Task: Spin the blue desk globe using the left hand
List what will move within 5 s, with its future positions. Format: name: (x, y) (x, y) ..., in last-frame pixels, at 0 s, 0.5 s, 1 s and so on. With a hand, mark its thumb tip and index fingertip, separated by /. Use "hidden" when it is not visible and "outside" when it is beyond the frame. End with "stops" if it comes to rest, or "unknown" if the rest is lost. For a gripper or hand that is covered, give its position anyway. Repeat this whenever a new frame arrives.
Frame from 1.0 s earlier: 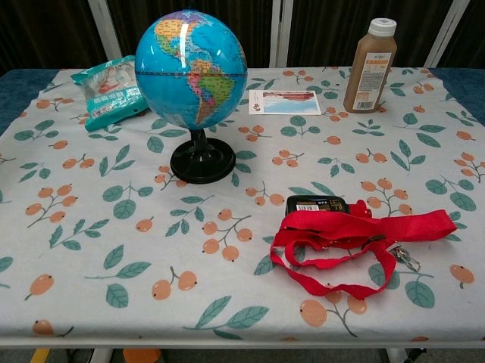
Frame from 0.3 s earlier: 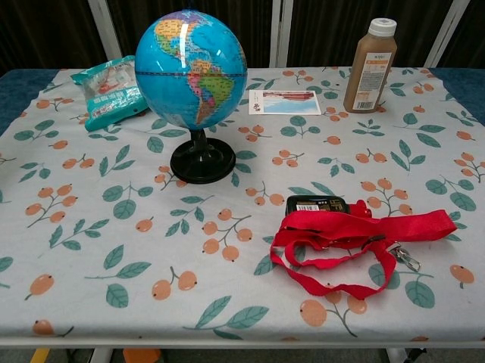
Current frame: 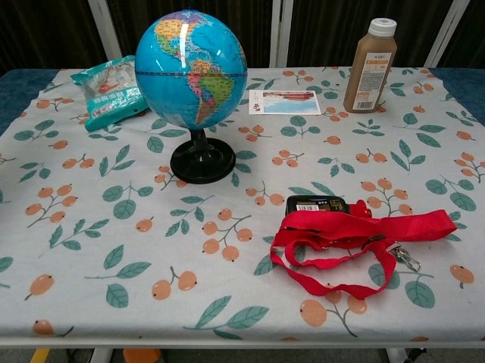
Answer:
left robot hand: outside outside (119, 122)/(180, 0) (124, 131)/(192, 17) (131, 137)/(198, 26) (99, 135)/(160, 30) (83, 106)/(132, 4) (144, 114)/(200, 3) (147, 124)/(207, 23) (130, 125)/(188, 24) (81, 109)/(124, 23)

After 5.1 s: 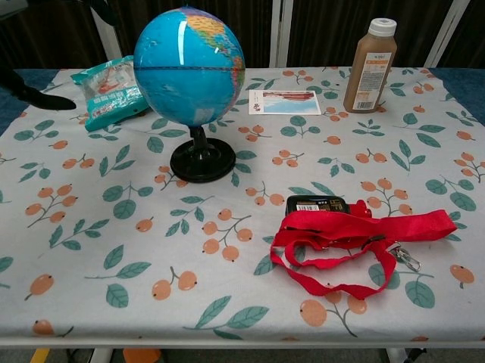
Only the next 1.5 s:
left robot hand: (74, 107)/(114, 23) (116, 101)/(163, 10) (158, 113)/(212, 24) (152, 120)/(206, 35)

